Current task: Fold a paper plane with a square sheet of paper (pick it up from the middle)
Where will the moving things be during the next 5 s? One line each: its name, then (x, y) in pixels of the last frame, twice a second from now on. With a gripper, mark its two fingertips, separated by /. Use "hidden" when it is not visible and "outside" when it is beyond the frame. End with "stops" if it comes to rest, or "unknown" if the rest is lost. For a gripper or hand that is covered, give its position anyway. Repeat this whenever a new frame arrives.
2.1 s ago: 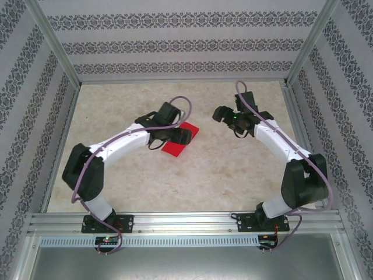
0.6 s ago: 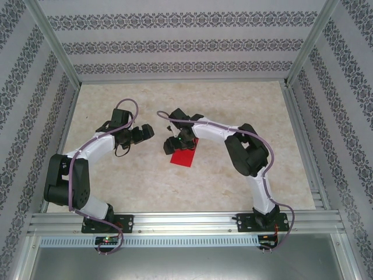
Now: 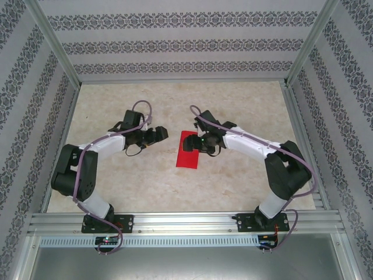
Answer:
robot's left gripper: (154, 142)/(167, 136) (179, 145)/(187, 141) (181, 146)/(188, 142) (181, 145)/(188, 142) (182, 144)/(188, 141) (186, 147)/(191, 145) (185, 148)/(189, 147) (185, 147)/(189, 146) (182, 141)/(186, 140) (178, 143)/(182, 142) (176, 147)/(180, 146)
robot's right gripper: (185, 149)/(198, 151) (189, 159)/(200, 163) (188, 162)/(198, 166) (185, 163)/(193, 168) (192, 162)/(193, 162) (196, 163)/(198, 164) (196, 162)/(198, 164) (192, 157)/(193, 157) (188, 152)/(189, 153) stops

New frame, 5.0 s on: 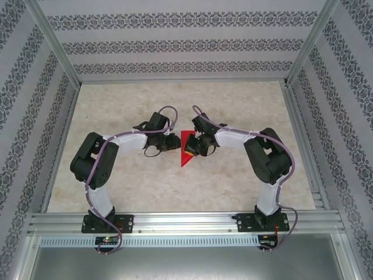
robot's left gripper: (176, 147)/(180, 146) (176, 149)/(179, 148) (176, 150)/(178, 150) (177, 156)/(178, 155) (182, 157)/(183, 157) (183, 160)/(184, 160) stops

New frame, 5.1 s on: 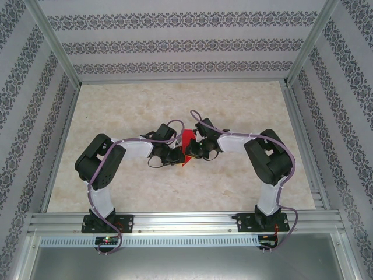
robot's right gripper: (186, 155)/(187, 155) (189, 152)/(190, 153) (199, 143)/(200, 143) (189, 148)/(190, 149) (189, 152)/(189, 153) stops

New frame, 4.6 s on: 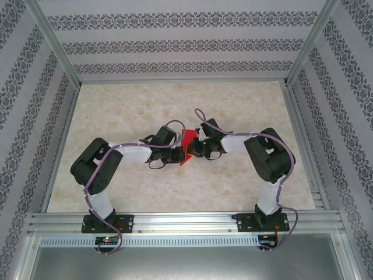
robot's left gripper: (184, 159)/(184, 159) (184, 160)/(184, 160) (183, 160)/(184, 160) (186, 146)/(187, 146) (184, 148)/(185, 148) (183, 148)/(185, 148) (175, 150)/(182, 151) (173, 144)/(182, 146) (175, 141)/(185, 146) (179, 148)/(186, 153) (183, 147)/(185, 148)
robot's right gripper: (186, 153)/(187, 153) (187, 153)/(188, 153) (202, 141)/(204, 142) (196, 144)/(202, 148) (196, 147)/(201, 150) (192, 144)/(194, 145) (191, 143)/(191, 143) (191, 137)/(191, 137) (193, 132)/(193, 133) (192, 137)/(192, 138) (192, 137)/(195, 142)

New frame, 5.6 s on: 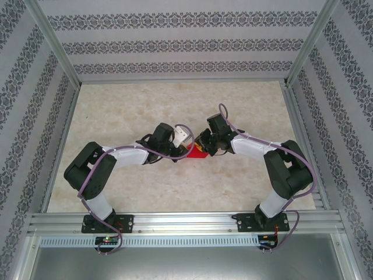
robot's left gripper: (185, 149)/(188, 151) (188, 158)/(189, 159) (189, 157)/(192, 160) (193, 156)/(195, 160) (195, 154)/(196, 156) (195, 153)/(196, 156) (195, 154)/(197, 157) (196, 155)/(197, 155) (198, 152)/(198, 153) (194, 152)/(194, 152) (192, 150)/(193, 150)
robot's right gripper: (195, 144)/(197, 146) (199, 139)/(205, 147) (204, 141)/(211, 148) (205, 145)/(207, 148) (204, 144)/(211, 151) (203, 144)/(207, 150) (204, 147)/(205, 148) (203, 143)/(210, 150) (206, 144)/(213, 149) (202, 146)/(208, 150) (199, 144)/(205, 149)

